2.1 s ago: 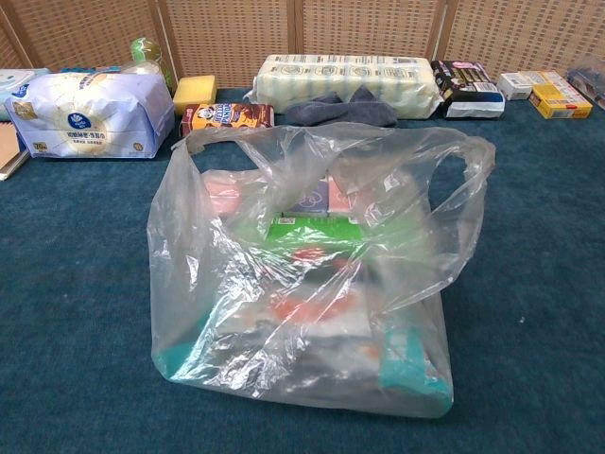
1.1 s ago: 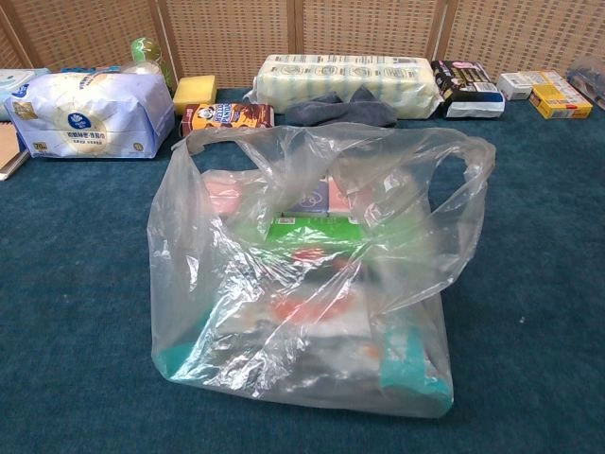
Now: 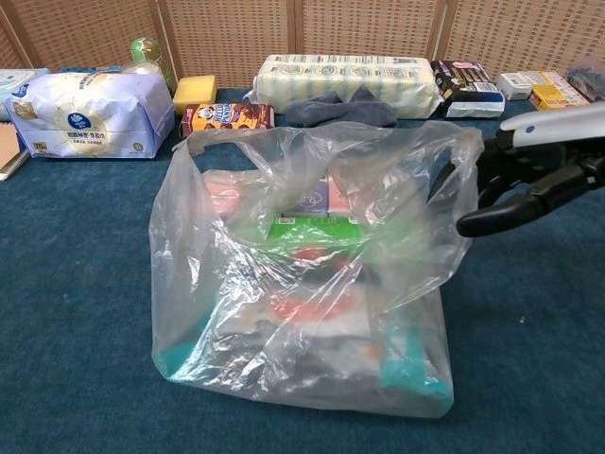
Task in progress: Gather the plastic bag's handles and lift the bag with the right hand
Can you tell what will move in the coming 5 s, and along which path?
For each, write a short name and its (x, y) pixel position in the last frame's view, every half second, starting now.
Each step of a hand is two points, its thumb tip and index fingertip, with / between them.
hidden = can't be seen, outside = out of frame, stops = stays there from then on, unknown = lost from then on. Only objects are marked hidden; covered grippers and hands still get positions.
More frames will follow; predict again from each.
translucent plastic bag of groceries: (309, 269) (305, 265) (310, 250) (312, 246) (321, 238) (345, 175) (307, 218) (307, 215) (309, 209) (315, 196) (337, 179)
right robot hand: (459, 226)/(430, 198) (406, 90)/(380, 141) (404, 12)/(362, 33) (414, 0)/(361, 17) (402, 0)/(383, 11) (525, 0)/(506, 0) (411, 0)/(388, 0) (440, 0)/(416, 0) (473, 0)/(447, 0) (484, 0)/(454, 0) (501, 0)/(468, 0)

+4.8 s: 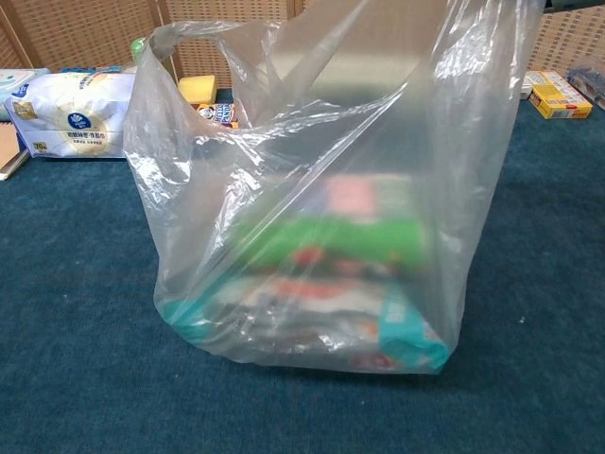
translucent plastic bag of groceries: (326, 184) (353, 171) (351, 178) (327, 199) (316, 205) (316, 205) (317, 200) (315, 181) (330, 178) (330, 188) (330, 188)
right robot hand: (501, 0)/(468, 0) outside (501, 0)/(468, 0) (461, 0)/(431, 0) (438, 0)/(406, 0) (454, 0)/(414, 0) outside outside outside outside outside
left robot hand: outside outside outside outside outside outside outside outside outside (26, 103)/(57, 0) (104, 116)/(181, 2)

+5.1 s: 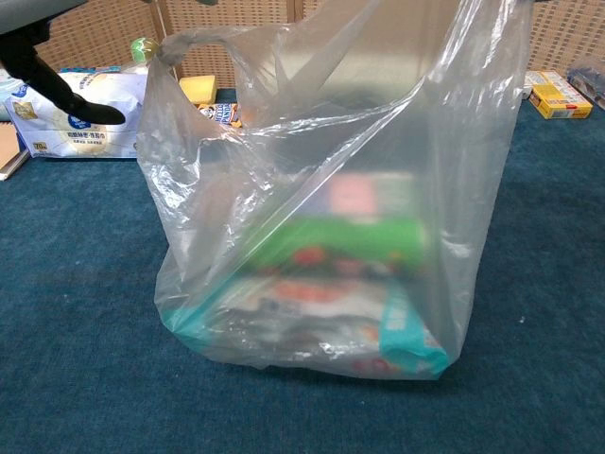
translucent plastic bag of groceries: (331, 187) (335, 181) (335, 174) (333, 176) (333, 180) (330, 182) (329, 184) (330, 184) (328, 184) (324, 184) (321, 187)
right robot hand: outside outside outside outside outside (430, 0)/(386, 0) (411, 0)/(363, 0) (397, 0)/(350, 0) (391, 0)/(348, 0) (373, 0)/(326, 0) (355, 0)/(307, 0)
left robot hand: (123, 119)/(212, 3) (202, 77)/(234, 35) outside outside outside outside outside outside outside outside outside

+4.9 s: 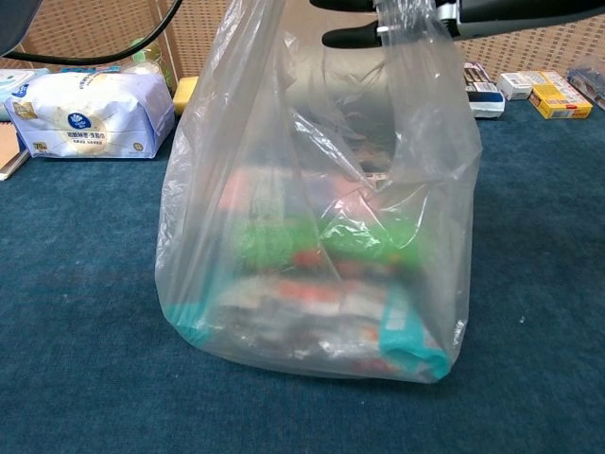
translucent plastic bag of groceries: (321, 187) (317, 187) (315, 187) (315, 187) (315, 184) (317, 184) (323, 186) (326, 187) (330, 186) (333, 185) (344, 175)
right robot hand: (359, 0)/(312, 0) (340, 0)/(288, 0) (320, 0)/(270, 0) (309, 0)/(261, 0) (314, 0)/(270, 0) (326, 0)/(298, 0) (346, 0)/(323, 0) (369, 0)/(348, 0) (388, 0)/(367, 0) (404, 0)/(382, 0) outside

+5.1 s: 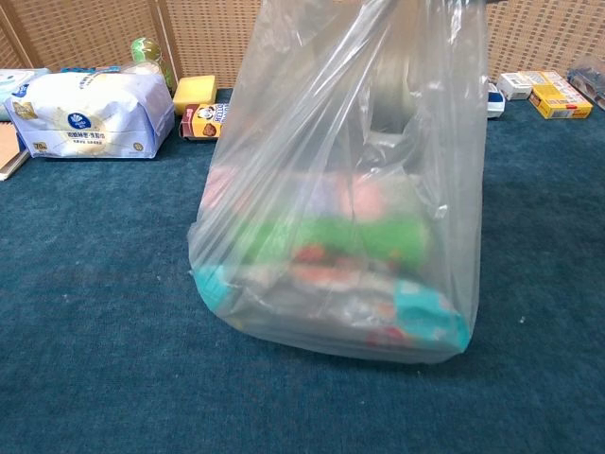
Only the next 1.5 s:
translucent plastic bag of groceries: (346, 172) (387, 125) (447, 71) (421, 71)

